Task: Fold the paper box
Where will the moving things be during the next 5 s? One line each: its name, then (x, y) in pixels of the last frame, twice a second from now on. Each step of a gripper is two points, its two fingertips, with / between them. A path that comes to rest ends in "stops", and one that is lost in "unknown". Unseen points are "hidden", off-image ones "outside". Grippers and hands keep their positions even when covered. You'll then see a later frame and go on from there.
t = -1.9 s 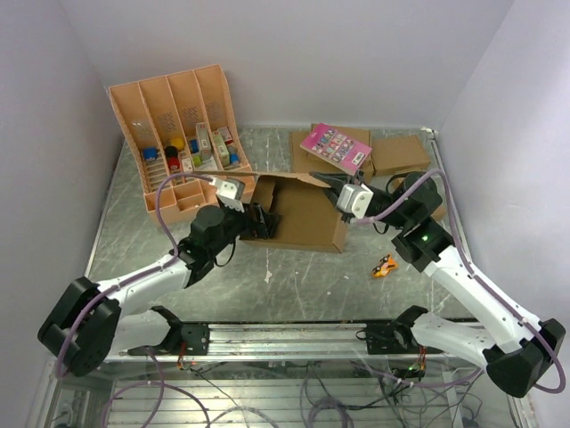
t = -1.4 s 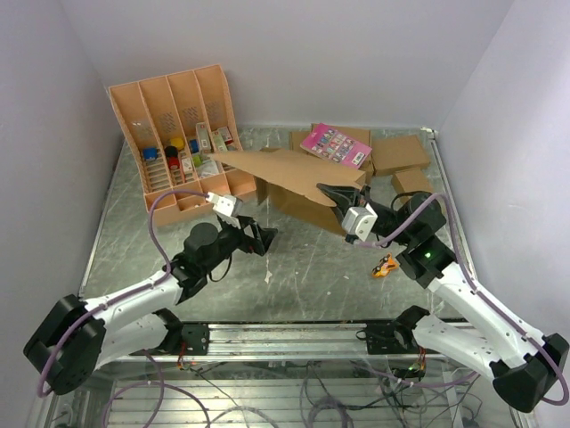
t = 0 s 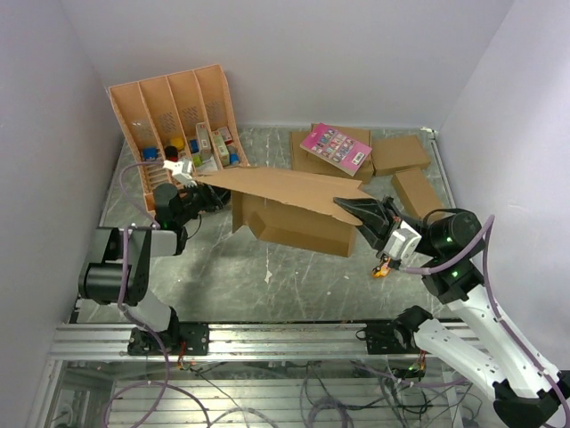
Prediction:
brown cardboard box with lid: (292, 208) (299, 212) (304, 218) (306, 215) (304, 212) (301, 214) (299, 215) (300, 219) (302, 225) (305, 231) (309, 236)
robot's left gripper: (229, 192)/(238, 191) (254, 200)/(259, 201) (260, 210)/(266, 210) (263, 217)/(266, 217) (272, 229)/(275, 228) (232, 214)/(239, 217) (232, 207)/(239, 207) (244, 201)/(250, 201) (259, 204)/(264, 205) (262, 221)/(267, 221) (264, 232)/(270, 232)
robot's right gripper: (333, 201)/(333, 199) (330, 202)/(331, 200) (330, 202)/(331, 200) (328, 203)/(329, 201) (328, 204)/(328, 202) (330, 206)/(331, 204) (333, 204)/(333, 202) (330, 204)/(331, 202) (329, 205)/(330, 203) (330, 219)/(330, 217) (335, 227)/(335, 225)

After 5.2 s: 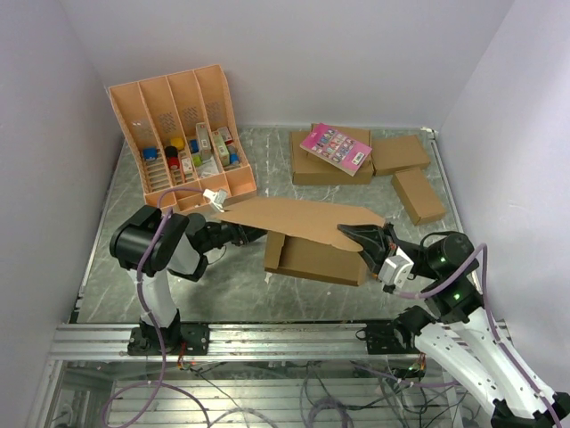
brown cardboard box with lid: (310, 237) (305, 222) (311, 184) (307, 199) (304, 215) (302, 225) (301, 226) (297, 207) (297, 195) (298, 187) (294, 190)
robot's left gripper: (265, 231)/(271, 231) (259, 215)/(267, 213) (229, 181)/(242, 178) (217, 199)/(231, 199) (215, 208)/(229, 209) (227, 214)/(246, 219) (240, 198)/(254, 201) (245, 201)/(245, 201) (233, 202)/(233, 202) (231, 208)/(231, 208) (226, 212)/(239, 216)
robot's right gripper: (336, 228)/(337, 226) (328, 197)/(329, 195) (350, 154)/(351, 152) (348, 176)/(349, 174) (349, 239)/(350, 237) (349, 231)/(349, 228) (349, 231)/(350, 229) (347, 205)/(348, 203) (342, 174)/(343, 173) (348, 182)/(348, 181) (345, 194)/(346, 193)

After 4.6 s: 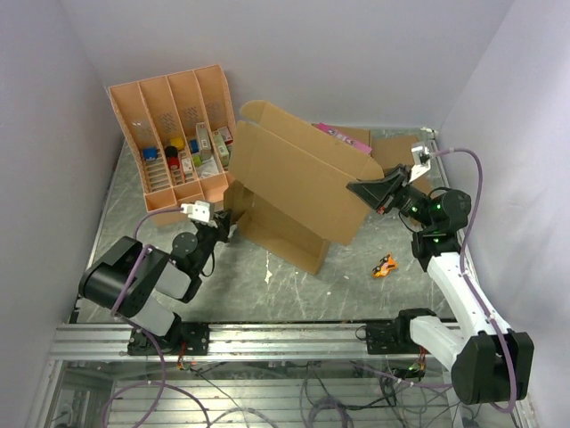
brown cardboard box with lid: (298, 185) (293, 191) (291, 194) (290, 196) (289, 197) (289, 199) (289, 202) (290, 202) (291, 205) (292, 210) (293, 213)
robot's left gripper: (230, 209)/(232, 210) (224, 212)/(238, 217) (202, 218)/(212, 217) (172, 217)/(181, 213) (201, 201)/(209, 201) (222, 208)/(230, 211) (222, 217)/(232, 219) (213, 233)/(224, 231) (222, 234)/(233, 236) (229, 243)/(238, 245) (227, 250)/(239, 252)
robot's right gripper: (348, 184)/(348, 183) (346, 196)/(346, 195) stops

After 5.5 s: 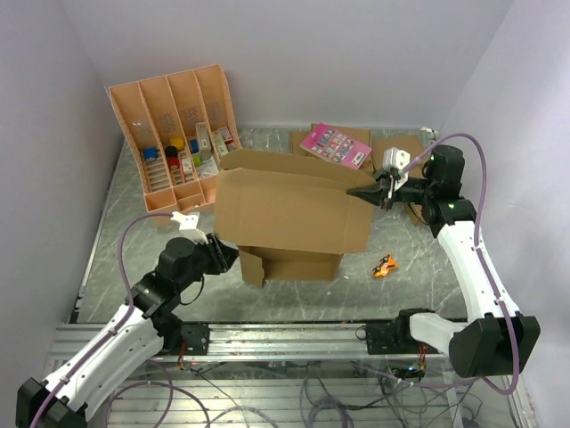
brown cardboard box with lid: (293, 214) (296, 209) (301, 209) (305, 194) (311, 179) (310, 188) (308, 191) (304, 192) (305, 190) stops
robot's left gripper: (232, 252)/(239, 251) (237, 236)/(246, 235) (252, 223)/(262, 224) (235, 202)/(249, 203) (219, 185)/(232, 187) (217, 192)/(231, 194) (213, 200)/(227, 200) (208, 192)/(220, 191) (218, 178)/(229, 180) (235, 154)/(245, 157) (251, 160)/(259, 163)
robot's right gripper: (347, 190)/(347, 189) (352, 175)/(352, 173) (348, 178)/(348, 177) (354, 168)/(355, 167) (361, 157)/(362, 156) (359, 202)/(360, 200) (360, 194)/(361, 192) (361, 192)/(362, 190) stops

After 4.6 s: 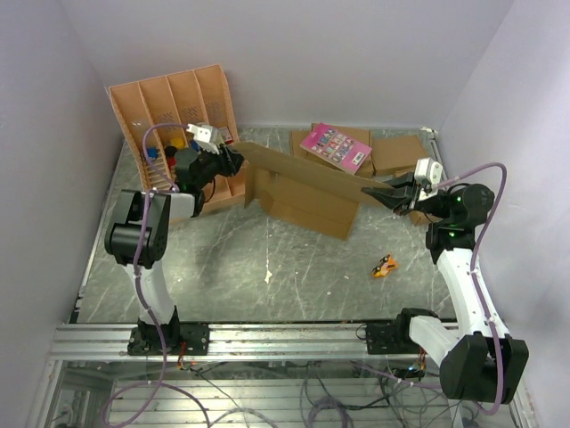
robot's left gripper: (238, 154)/(247, 156) (252, 163)/(259, 166) (253, 175)/(261, 180) (259, 177)/(267, 185) (261, 180)/(269, 189) (263, 185)/(272, 195) (268, 181)/(280, 191) (267, 177)/(278, 184) (265, 173)/(282, 183) (266, 172)/(283, 184) (273, 172)/(284, 181)

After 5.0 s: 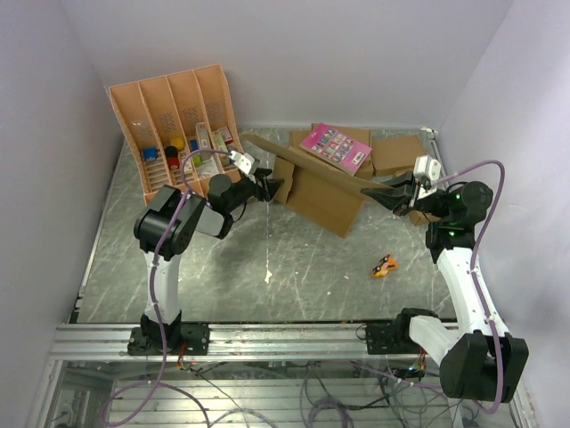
brown cardboard box with lid: (317, 185) (317, 185) (319, 184) (318, 185) (320, 180) (318, 178) (317, 177) (318, 176) (319, 169) (316, 177) (304, 213)
robot's left gripper: (273, 172)/(284, 181) (271, 170)/(286, 182) (276, 166)/(287, 176) (271, 166)/(288, 179) (276, 164)/(288, 173) (277, 164)/(287, 171) (279, 166)/(286, 171) (277, 163)/(289, 170) (283, 164)/(283, 164) (269, 188)/(269, 188) (246, 235)/(246, 235)
robot's right gripper: (361, 189)/(362, 187) (361, 190)/(362, 188) (361, 190)/(361, 189) (360, 192)/(361, 190) (360, 192)/(361, 190) (360, 190)/(360, 188) (360, 183)/(360, 181) (360, 182)/(360, 180) (361, 176)/(361, 174) (372, 154)/(373, 153) (355, 195)/(356, 194)

